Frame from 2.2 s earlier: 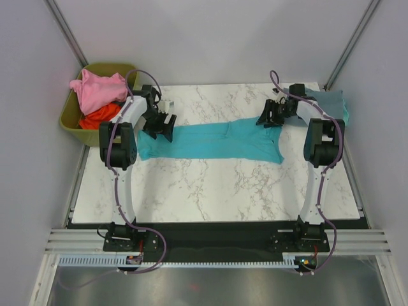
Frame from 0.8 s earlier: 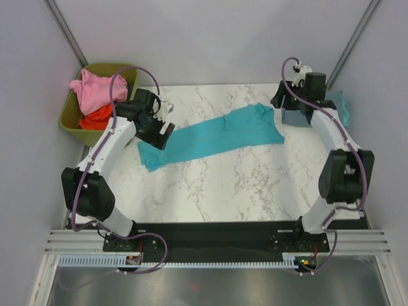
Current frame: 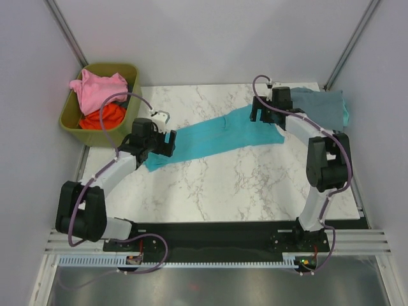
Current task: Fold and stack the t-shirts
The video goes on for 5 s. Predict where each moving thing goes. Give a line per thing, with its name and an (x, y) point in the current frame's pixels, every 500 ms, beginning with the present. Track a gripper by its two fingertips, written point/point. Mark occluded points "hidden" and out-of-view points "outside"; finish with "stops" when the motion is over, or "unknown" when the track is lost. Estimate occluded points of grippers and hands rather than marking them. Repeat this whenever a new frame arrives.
robot's left gripper: (156, 140)/(174, 146) (162, 133)/(179, 137) (160, 149)/(177, 153) (163, 155)/(180, 158) (174, 166)/(190, 173) (184, 174)/(199, 184) (195, 182)/(208, 195) (205, 187)/(217, 201) (203, 185)/(215, 200) (204, 187)/(215, 202) (219, 183)/(231, 197)
robot's right gripper: (251, 117)/(269, 117) (246, 123)/(263, 124) (246, 118)/(262, 120) (241, 107)/(256, 110) (233, 99)/(247, 102) (223, 99)/(236, 101) (217, 97)/(230, 99) (214, 97)/(227, 98) (238, 88)/(250, 93) (236, 105)/(245, 111) (235, 100)/(238, 103)

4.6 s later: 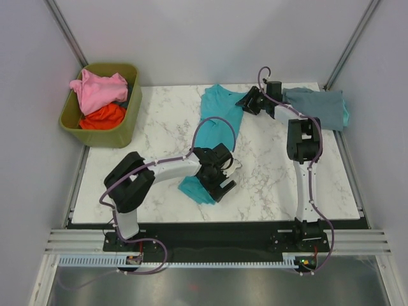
robot's left gripper: (207, 186)/(219, 201) (223, 184)/(234, 197) (228, 185)/(239, 202) (212, 132)/(229, 144) (188, 180)/(204, 177) (192, 195)/(203, 188) (198, 195)/(206, 189) (205, 199)/(210, 195) (207, 198)/(208, 197) (208, 197)/(208, 197) (209, 192)/(209, 192)
robot's right gripper: (236, 105)/(242, 110) (234, 99)/(237, 102) (233, 94)/(243, 100) (256, 110)/(268, 118) (252, 178)/(260, 189) (237, 188)/(245, 197) (237, 189)/(243, 197) (237, 192)/(240, 196) (234, 195)/(236, 196) (238, 195)/(238, 195) (242, 192)/(242, 192)

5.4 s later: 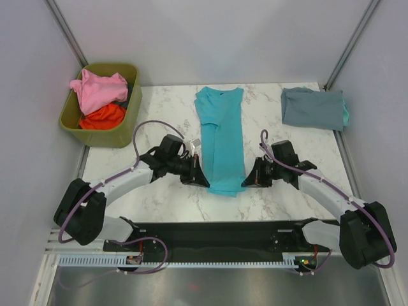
teal t-shirt: (222, 140) (221, 128) (222, 124) (222, 119) stops
robot's left gripper: (209, 185)/(209, 185) (208, 152)/(208, 152) (214, 127)/(214, 127) (212, 119)/(212, 119) (202, 117)/(212, 115) (196, 146)/(205, 140) (202, 155)/(211, 149) (207, 155)/(215, 149) (208, 154)/(214, 150) (211, 153)/(211, 152) (210, 146)/(210, 146)
robot's right gripper: (242, 185)/(242, 185) (234, 155)/(234, 155) (235, 134)/(235, 134) (232, 118)/(232, 118) (231, 114)/(242, 118) (244, 137)/(253, 142) (242, 143)/(250, 149) (241, 144)/(248, 150) (240, 145)/(246, 150) (242, 151)/(242, 151) (244, 146)/(244, 146)

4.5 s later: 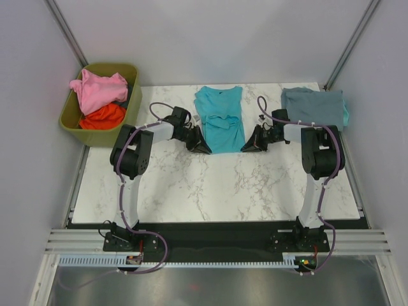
teal t-shirt: (222, 119) (220, 120) (218, 125) (216, 134) (216, 135) (214, 131) (214, 128) stops
robot's left gripper: (211, 153)/(211, 152) (210, 146)/(210, 146) (209, 147)/(209, 147) (203, 156)/(203, 156) (200, 139)/(200, 139) (201, 122)/(201, 122) (190, 110)/(202, 108) (195, 115)/(206, 114) (203, 131)/(213, 131) stops
robot's right gripper: (242, 151)/(242, 151) (244, 146)/(244, 146) (245, 144)/(245, 144) (242, 148)/(242, 148) (237, 131)/(237, 131) (230, 113)/(230, 113) (226, 106)/(235, 109) (238, 110)/(244, 115) (237, 119)/(242, 127) (233, 121)/(238, 129) (229, 124)/(233, 132)

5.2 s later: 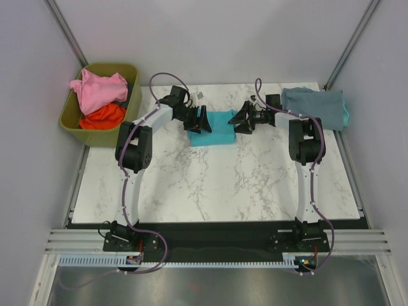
teal t-shirt: (212, 128) (212, 128) (215, 127) (229, 121) (263, 107) (289, 99) (304, 98) (310, 100) stops
robot's left gripper: (201, 132)/(211, 131) (201, 132)/(211, 131) (197, 129)/(209, 129) (180, 113)/(193, 115) (183, 137)/(194, 137) (184, 137)/(195, 138) (184, 138)/(195, 138) (189, 141)/(200, 142) (189, 144)/(201, 147) (189, 139)/(202, 144) (181, 84)/(199, 89)
robot's right gripper: (228, 124)/(233, 132) (225, 127)/(227, 132) (227, 130)/(227, 130) (244, 119)/(244, 119) (274, 102)/(274, 102) (293, 93)/(293, 93) (320, 96)/(320, 96) (329, 100)/(329, 100) (330, 99)/(330, 99) (328, 87)/(345, 88) (281, 87)/(299, 89)

